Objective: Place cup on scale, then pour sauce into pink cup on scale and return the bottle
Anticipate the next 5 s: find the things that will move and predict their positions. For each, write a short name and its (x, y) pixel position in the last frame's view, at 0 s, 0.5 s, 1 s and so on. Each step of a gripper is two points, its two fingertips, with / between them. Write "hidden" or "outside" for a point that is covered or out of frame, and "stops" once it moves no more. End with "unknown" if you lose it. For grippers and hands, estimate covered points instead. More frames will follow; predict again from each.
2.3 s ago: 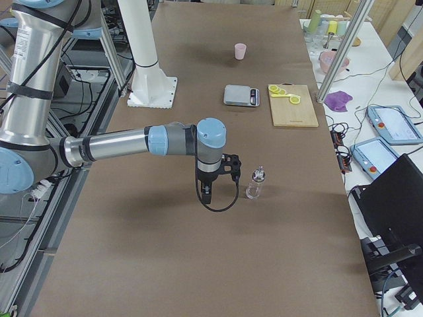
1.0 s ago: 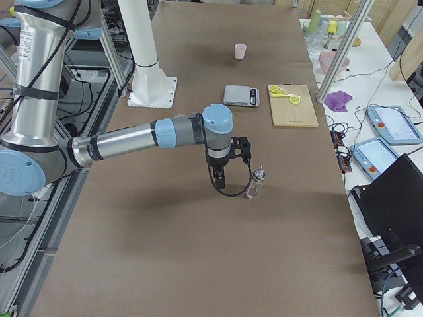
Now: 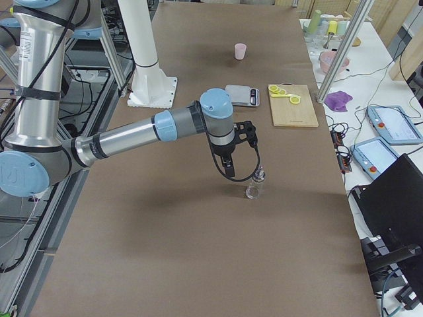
pink cup: (240, 52) (240, 52) (240, 52) (240, 52) (240, 52) (240, 52) (240, 52) (240, 52) (240, 57) (239, 66) (239, 75)
left gripper: (231, 177)/(231, 174) (224, 185)/(224, 182) (218, 193)/(218, 191) (212, 201)/(212, 199) stops
right gripper: outside outside outside (249, 22)/(249, 21) (246, 32)/(246, 30) (243, 42)/(243, 40) (242, 47)/(242, 44) (242, 46)/(242, 44) (242, 51)/(242, 49) (241, 59)/(241, 58) (240, 68)/(240, 67)

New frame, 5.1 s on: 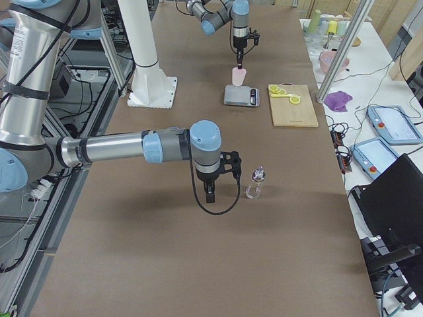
pink cup: (239, 77) (241, 83) (240, 85) stops
right gripper: (240, 69)/(240, 68) (242, 76)/(242, 75) (241, 78)/(241, 76) (240, 79)/(240, 77) (242, 77)/(242, 75) (245, 73)/(245, 71) (247, 64)/(247, 62) (251, 36)/(251, 34) outside outside outside

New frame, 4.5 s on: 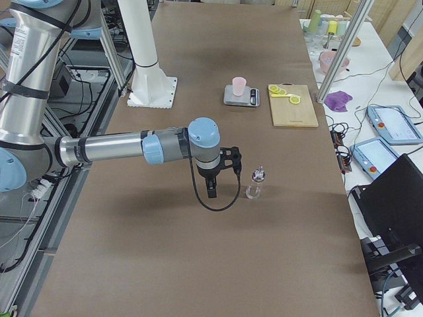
left gripper: (212, 198)/(212, 195) (215, 201)/(215, 196) (218, 204)/(217, 198) (223, 205)/(222, 197) (231, 203)/(231, 194) (240, 200)/(238, 189) (245, 199)/(244, 188) (251, 198)/(249, 188) (253, 198)/(251, 188) stops

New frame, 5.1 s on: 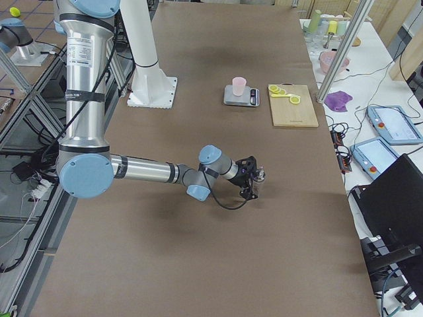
clear glass sauce bottle: (256, 184) (256, 184) (256, 184) (257, 180) (259, 175) (261, 167) (263, 159) (262, 146) (258, 126) (253, 107) (247, 103)
left gripper: (255, 197)/(254, 189) (256, 197)/(254, 189) (257, 196)/(255, 189) (258, 192)/(256, 185) (260, 186)/(257, 180) (262, 178)/(258, 173) (265, 170)/(260, 165) (264, 158)/(258, 153) (260, 138)/(253, 135) (255, 118)/(248, 117) (248, 113)/(242, 112)

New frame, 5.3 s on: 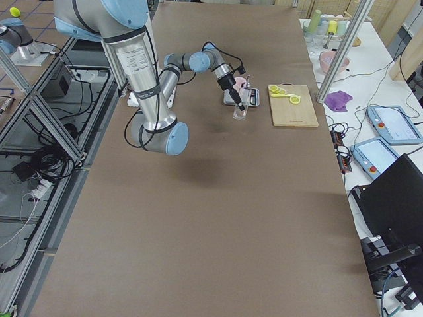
clear glass sauce bottle: (243, 101) (243, 102) (241, 100) (239, 97) (238, 95) (237, 94) (237, 93) (237, 93) stops
left gripper: (243, 109)/(237, 109) (243, 108)/(237, 108) (241, 105)/(236, 106) (240, 102)/(234, 103) (239, 100)/(233, 101) (239, 98)/(232, 100) (239, 97)/(232, 99) (239, 96)/(231, 98) (238, 95)/(230, 97) (237, 95)/(228, 96) (236, 95)/(226, 94)

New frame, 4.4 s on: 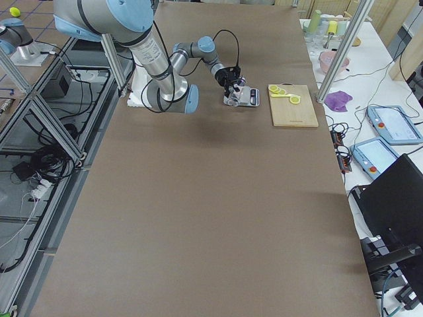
clear glass sauce bottle: (235, 91) (235, 91) (233, 90) (232, 89) (232, 88) (232, 87) (231, 86) (230, 85) stops
left gripper: (237, 95)/(229, 96) (236, 95)/(227, 95) (235, 94)/(225, 94) (234, 93)/(224, 92) (233, 92)/(224, 91) (233, 91)/(223, 90) (232, 90)/(222, 89) (231, 89)/(221, 87) stops

